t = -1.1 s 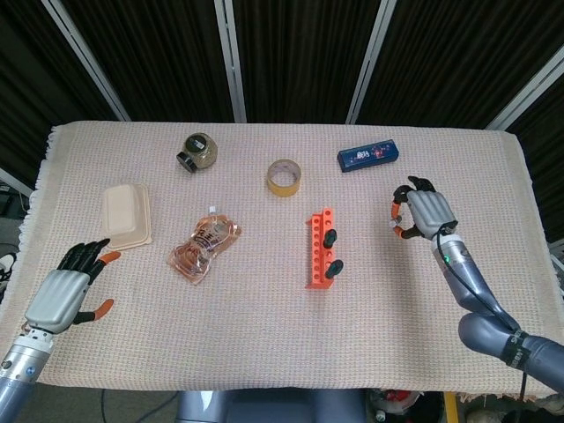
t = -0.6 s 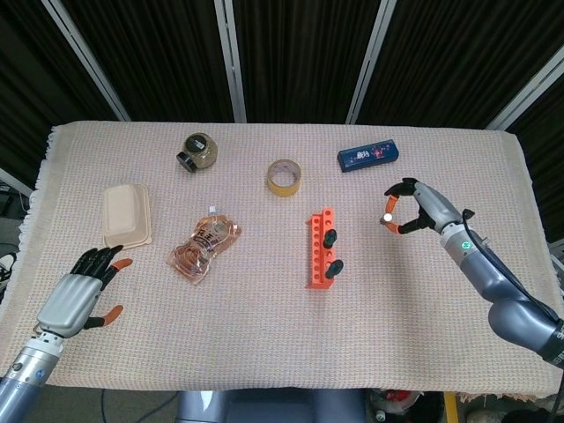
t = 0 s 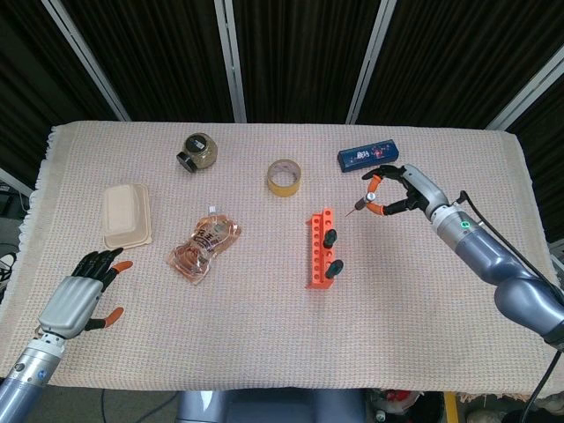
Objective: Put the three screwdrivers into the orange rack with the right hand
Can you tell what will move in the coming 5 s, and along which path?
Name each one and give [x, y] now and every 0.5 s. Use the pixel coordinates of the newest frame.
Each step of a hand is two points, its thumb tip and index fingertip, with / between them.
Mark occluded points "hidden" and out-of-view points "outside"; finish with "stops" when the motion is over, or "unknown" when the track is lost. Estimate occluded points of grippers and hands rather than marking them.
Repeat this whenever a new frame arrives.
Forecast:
gray-handled screwdriver: [361, 204] [342, 204] [337, 210] [339, 204] [342, 204] [340, 208] [336, 210] [335, 213] stops
right robot hand: [368, 204]/[370, 192] [348, 204]/[350, 192] [342, 209]/[344, 197] [344, 203]/[346, 191] [347, 203]/[349, 191] [345, 207]/[347, 194] [341, 208]/[343, 196] [340, 211]/[341, 198] [337, 214]/[339, 202] stops

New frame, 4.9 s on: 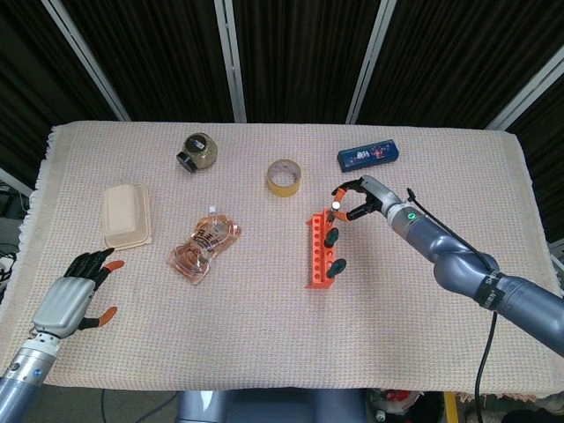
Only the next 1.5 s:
gray-handled screwdriver: [331, 216] [333, 211] [335, 205] [335, 204]
right robot hand: [335, 213]/[337, 201] [338, 211]/[331, 194] [345, 202]/[338, 177] [370, 180]/[366, 152]

